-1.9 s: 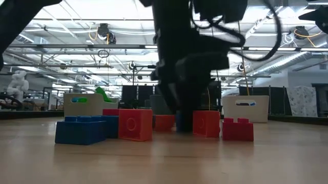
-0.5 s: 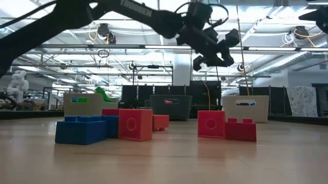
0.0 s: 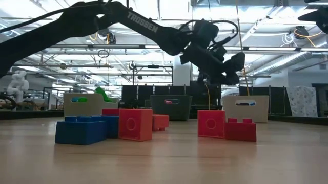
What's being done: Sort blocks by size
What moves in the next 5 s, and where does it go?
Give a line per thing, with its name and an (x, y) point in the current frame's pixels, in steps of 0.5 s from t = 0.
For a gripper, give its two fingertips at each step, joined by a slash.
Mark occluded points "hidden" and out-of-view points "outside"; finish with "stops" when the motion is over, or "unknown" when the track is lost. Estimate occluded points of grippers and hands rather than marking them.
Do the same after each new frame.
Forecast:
red block: (211, 124) (211, 124) (211, 124) (211, 124) (211, 123) (214, 104) (233, 58) (238, 90) hidden hidden hidden
red block: (240, 130) (240, 130) (240, 130) (240, 130) (242, 130) (249, 130) stops
robot's left gripper: (234, 82)/(240, 80) (239, 69)/(250, 65) (225, 76)/(230, 71) (221, 110)/(223, 112) (212, 134)/(213, 137) (219, 108)/(221, 108) (233, 52)/(237, 51) (234, 77)/(239, 75) (243, 66)/(252, 61) (240, 60)/(248, 50) (253, 73)/(263, 61)

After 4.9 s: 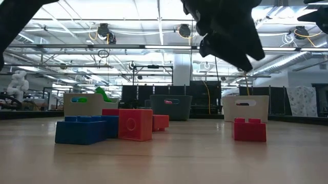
red block: (249, 130) (249, 130) (249, 130) (250, 131) (250, 131) (243, 114) (235, 91) (231, 82) hidden hidden hidden
robot's left gripper: (251, 69)/(262, 57) (257, 90)/(268, 80) (248, 113)/(257, 108) (249, 113)/(262, 110) (250, 136)/(261, 139) (257, 111)/(265, 111) (238, 71)/(245, 70) (234, 82)/(240, 81) (230, 85)/(244, 82) (220, 61)/(233, 54) (166, 67)/(183, 66)

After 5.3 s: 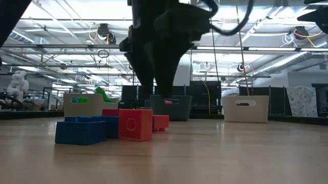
red block: (159, 123) (159, 123) (159, 123) (163, 119) (188, 102) (213, 85) (235, 78) (243, 104) hidden hidden hidden
robot's left gripper: (151, 92)/(167, 94) (145, 95)/(163, 88) (151, 111)/(169, 104) (150, 131)/(166, 129) (179, 108)/(189, 105) (214, 64)/(221, 59) (236, 77)/(243, 73) (233, 87)/(247, 81) (218, 38)/(227, 31) (158, 66)/(165, 60) (121, 93)/(140, 92)

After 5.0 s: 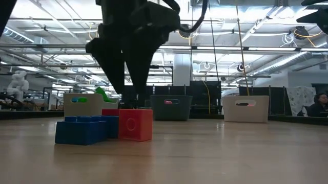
blue block: hidden hidden hidden hidden (189, 96) (215, 66) hidden hidden hidden hidden hidden
robot's left gripper: (121, 93)/(140, 92) (128, 101)/(153, 98) (127, 116)/(152, 116) (128, 132)/(139, 134) (202, 100)/(213, 96) (224, 68)/(230, 64) (240, 81)/(247, 77) (239, 70)/(254, 60) (193, 30)/(195, 21) (149, 67)/(141, 62) (120, 102)/(109, 104)

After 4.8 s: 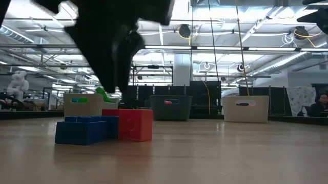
red block: (114, 121) (123, 121) (131, 120) (133, 120) (173, 92) (224, 59) (230, 56) hidden hidden hidden hidden
red block: (135, 125) (147, 126) (154, 126) stops
blue block: (106, 127) (115, 126) (120, 127) stops
robot's left gripper: (124, 92)/(113, 93) (120, 113)/(108, 117) (146, 116)/(140, 116) (144, 117)/(139, 116) (164, 108)/(164, 107) (218, 53)/(222, 50) (233, 68)/(237, 67) (230, 77)/(240, 75) (229, 33)/(234, 23) (207, 45)/(204, 30) (173, 83)/(150, 77)

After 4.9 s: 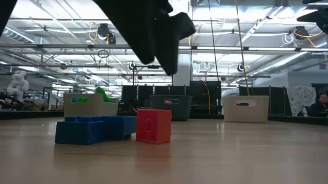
red block: (154, 126) (154, 126) (154, 126) (194, 100) (228, 67) (235, 72) (237, 96) (241, 104) stops
robot's left gripper: (171, 74)/(149, 62) (170, 100)/(146, 95) (162, 134)/(141, 138) (184, 119)/(179, 120) (242, 48)/(246, 47) (239, 76)/(244, 75) (231, 83)/(243, 80) (219, 49)/(225, 42) (174, 70)/(163, 60) (139, 122)/(120, 128) (130, 143)/(115, 150)

